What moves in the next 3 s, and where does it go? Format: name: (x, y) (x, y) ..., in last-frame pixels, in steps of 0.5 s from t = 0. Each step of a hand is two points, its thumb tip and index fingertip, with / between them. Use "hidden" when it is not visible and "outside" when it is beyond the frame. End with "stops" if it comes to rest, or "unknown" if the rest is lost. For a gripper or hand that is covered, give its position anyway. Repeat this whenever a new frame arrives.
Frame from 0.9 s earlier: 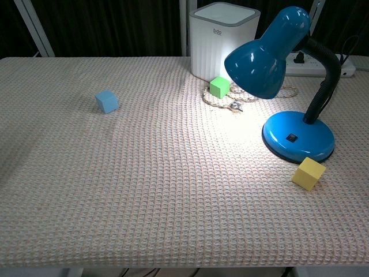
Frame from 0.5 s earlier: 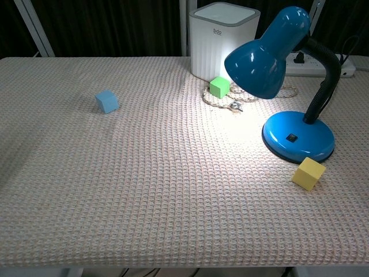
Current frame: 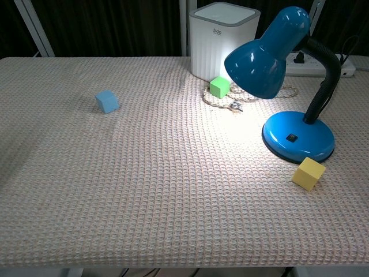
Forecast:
robot hand: outside outside (368, 151)/(328, 122) (350, 155)/(308, 128) (337, 159)/(296, 134) (333, 160)/(292, 135) (334, 163)/(291, 136)

